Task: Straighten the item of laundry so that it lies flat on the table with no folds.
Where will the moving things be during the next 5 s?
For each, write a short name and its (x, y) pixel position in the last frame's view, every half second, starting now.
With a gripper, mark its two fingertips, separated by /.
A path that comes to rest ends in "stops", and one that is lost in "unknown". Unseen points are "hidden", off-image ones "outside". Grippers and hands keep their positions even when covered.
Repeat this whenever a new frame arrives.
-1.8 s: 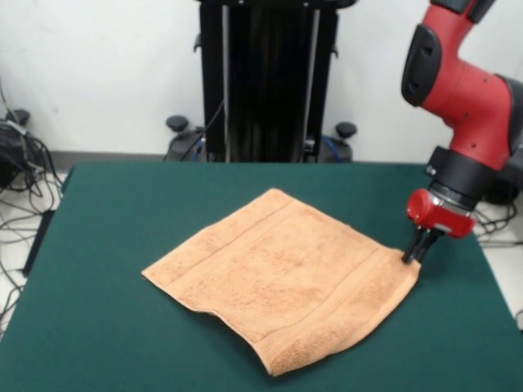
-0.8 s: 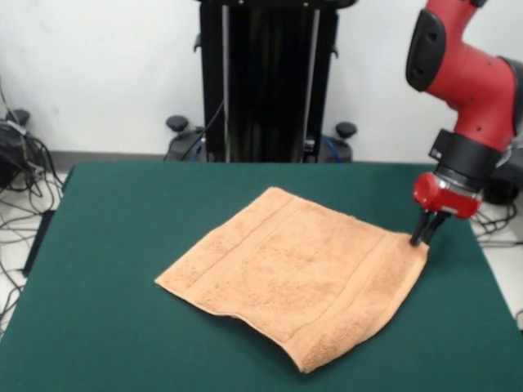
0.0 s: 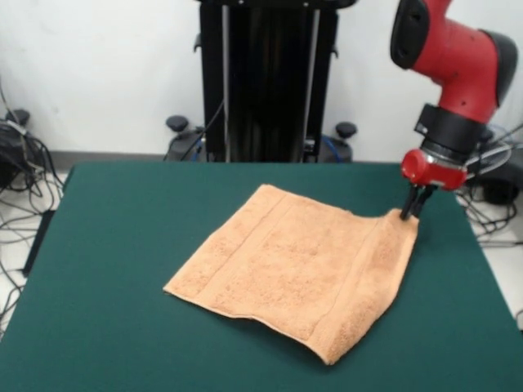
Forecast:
orange towel: (300, 269) (297, 266) (296, 265) (297, 261) (308, 256) (313, 252) stops
gripper: (410, 220)/(410, 220) (401, 217)/(401, 217) (393, 220)/(393, 220) (396, 218)/(396, 218) (410, 211)/(410, 211) (413, 207)/(413, 207) (417, 203)/(407, 205) (419, 202)/(404, 205) (417, 195)/(401, 197) (397, 160)/(377, 160) (363, 155)/(339, 154)

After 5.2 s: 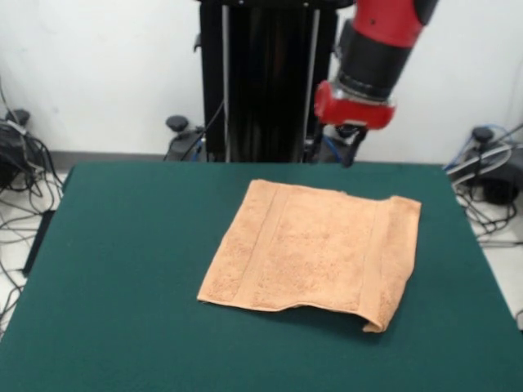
gripper: (348, 163)/(324, 161) (300, 192)/(272, 189) (328, 197)/(298, 196) (357, 165)/(328, 172) (328, 109)/(308, 128) (350, 110)/(336, 135) (351, 161)/(335, 186) (351, 217)/(334, 242) (355, 248)/(336, 273) (359, 278)/(341, 304) (362, 304)/(344, 330)

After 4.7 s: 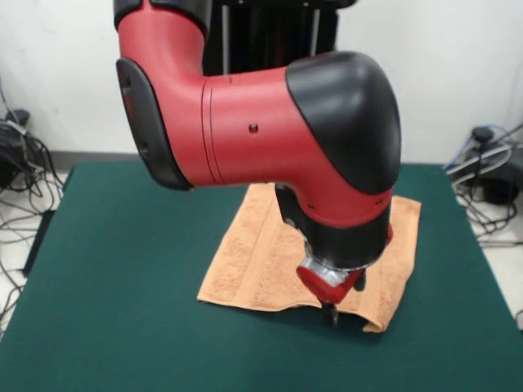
gripper: (360, 291)/(341, 317) (370, 313)/(351, 339) (382, 327)/(364, 353) (378, 306)/(361, 331) (378, 290)/(362, 314) (379, 302)/(363, 327) (381, 316)/(365, 341) (357, 315)/(339, 340) (350, 309)/(333, 333) (350, 304)/(333, 327) (351, 298)/(334, 321)

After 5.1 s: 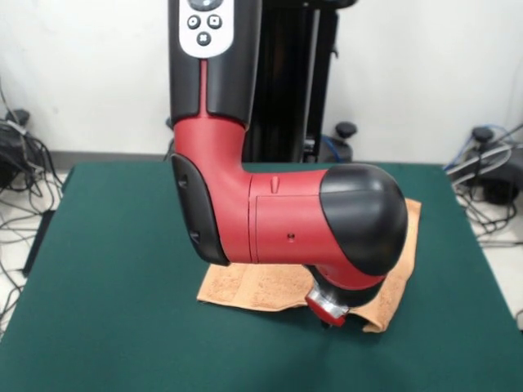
gripper: (351, 298)/(334, 321) (351, 297)/(335, 320) (351, 296)/(335, 318) (351, 296)/(335, 318) (343, 307)/(343, 307) (343, 307)/(343, 307) (344, 308)/(344, 308) (344, 308)/(344, 308) (354, 298)/(339, 320) (362, 297)/(347, 319) (362, 301)/(347, 323)

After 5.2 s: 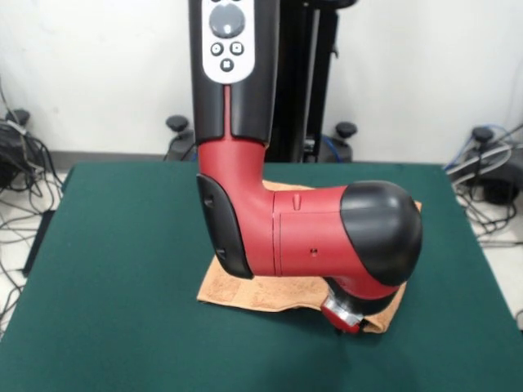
gripper: (363, 305)/(347, 328) (366, 311)/(349, 335) (365, 318)/(348, 342) (362, 320)/(345, 344) (361, 319)/(345, 342) (357, 316)/(341, 339) (351, 310)/(335, 333) (356, 302)/(340, 325) (358, 295)/(343, 317) stops

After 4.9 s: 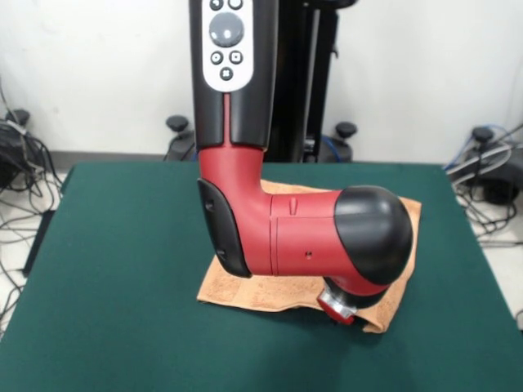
gripper: (358, 295)/(343, 317) (358, 295)/(342, 316) (358, 301)/(343, 323) (358, 313)/(343, 335) (358, 313)/(343, 335) (358, 313)/(343, 334) (360, 315)/(344, 337) (361, 317)/(345, 339) (361, 317)/(345, 339) (359, 314)/(344, 336) (358, 312)/(343, 333)

